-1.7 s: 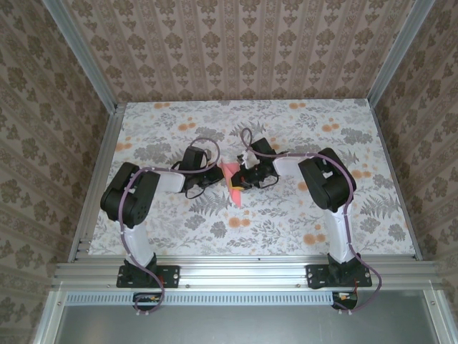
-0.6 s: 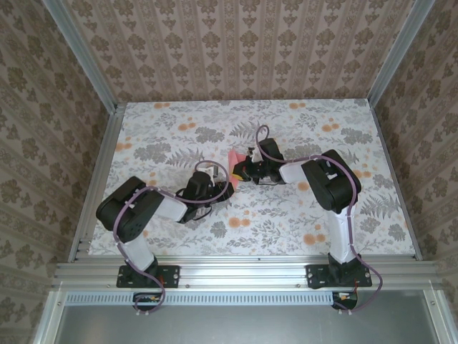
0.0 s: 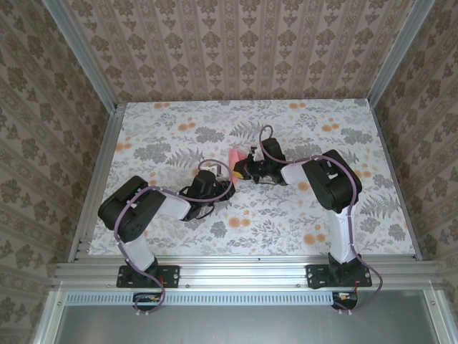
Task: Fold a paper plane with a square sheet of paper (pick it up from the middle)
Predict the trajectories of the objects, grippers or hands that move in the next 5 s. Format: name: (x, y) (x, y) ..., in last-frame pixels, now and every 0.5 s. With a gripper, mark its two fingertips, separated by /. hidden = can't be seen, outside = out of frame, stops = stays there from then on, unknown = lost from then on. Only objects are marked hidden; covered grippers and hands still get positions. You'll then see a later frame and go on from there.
pink folded paper: (237, 166) (239, 165) (241, 166) (242, 170) (243, 174) (243, 175) (243, 177) (244, 177) (245, 177) stops
robot's left gripper: (229, 187)/(233, 186) (231, 188)/(231, 188) (231, 190)/(231, 190) (228, 194)/(228, 194) (226, 195)/(228, 195) (225, 195)/(227, 196) (223, 197)/(228, 199) (228, 192)/(232, 194) (229, 193)/(229, 193) stops
robot's right gripper: (232, 171)/(232, 171) (234, 170)/(236, 173) (239, 173)/(240, 174) (239, 173)/(240, 173) (240, 175)/(240, 175) (241, 177)/(241, 177) (242, 176)/(242, 176) (241, 176)/(242, 177) (241, 177)/(242, 177) (244, 175)/(244, 176) (246, 177)/(246, 177)

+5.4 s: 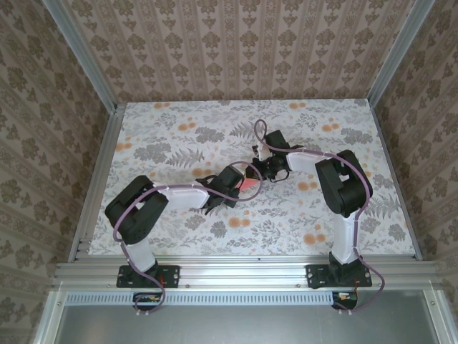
robot's left gripper: (228, 190)/(232, 193) (232, 189)/(236, 191) (233, 190)/(234, 190) (231, 189)/(232, 189) (229, 188)/(234, 191) (217, 177)/(229, 180) (224, 187)/(232, 186) (231, 183)/(234, 183) (233, 184)/(235, 184) stops

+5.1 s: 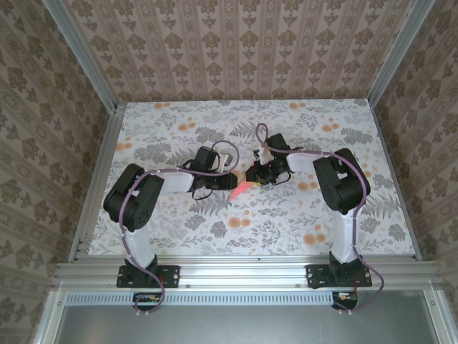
robot's left gripper: (235, 183)/(237, 183) (236, 186)/(239, 186) (237, 187)/(241, 187) stops
robot's right gripper: (246, 181)/(249, 182) (246, 181)/(249, 182) (246, 180)/(249, 181) (246, 180)/(250, 181) (247, 180)/(250, 181) (247, 179)/(251, 180) (253, 175)/(257, 177) (254, 179)/(256, 180) stops

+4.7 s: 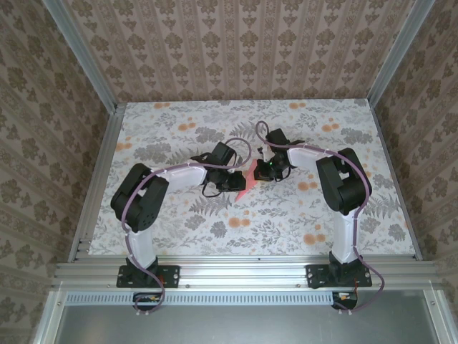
robot's left gripper: (241, 188)/(244, 188) (241, 191)/(243, 190) (242, 193)/(244, 192) (242, 193)/(245, 193) (241, 196)/(244, 196) (242, 198)/(245, 198) (244, 202)/(247, 202) (242, 210)/(245, 210) (237, 193)/(241, 192) (237, 195)/(244, 194) (237, 198)/(243, 198)

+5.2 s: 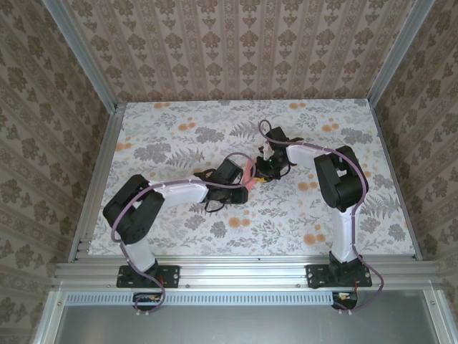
robot's left gripper: (237, 197)/(244, 197) (238, 184)/(246, 182) (241, 188)/(244, 188) (241, 190)/(243, 189) (246, 183)/(248, 183) stops
robot's right gripper: (252, 178)/(255, 180) (252, 178)/(255, 180) (252, 179)/(255, 180) (252, 178)/(255, 180) (251, 178)/(255, 179) (251, 177)/(255, 179) (250, 177)/(255, 179) (251, 173)/(256, 175) (253, 168)/(254, 169) (246, 168)/(248, 169) (244, 165)/(245, 166)

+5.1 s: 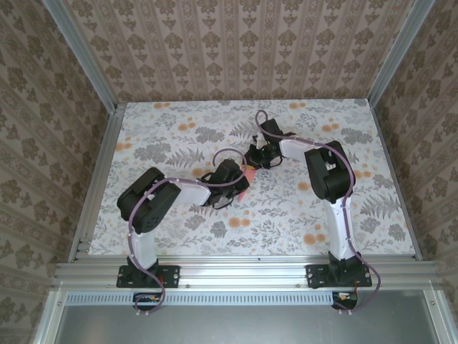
pink folded paper: (248, 174) (248, 174) (247, 174) (247, 176) (246, 179) (246, 181) (246, 182) (247, 183) (246, 185) stops
robot's left gripper: (245, 184)/(245, 184) (245, 184)/(245, 184) (245, 185)/(245, 185) (245, 186)/(245, 186) (241, 185)/(243, 184) (240, 180)/(241, 179) (244, 181)/(246, 180) (244, 190)/(245, 190) (244, 195)/(245, 194) stops
robot's right gripper: (244, 165)/(245, 165) (245, 152)/(246, 153) (245, 145)/(247, 146) (241, 165)/(242, 166) (241, 169)/(243, 170) (239, 173)/(240, 173) (239, 173)/(240, 174) (240, 174)/(241, 174) (241, 170)/(243, 171) (241, 174)/(243, 175) (239, 179)/(241, 180)

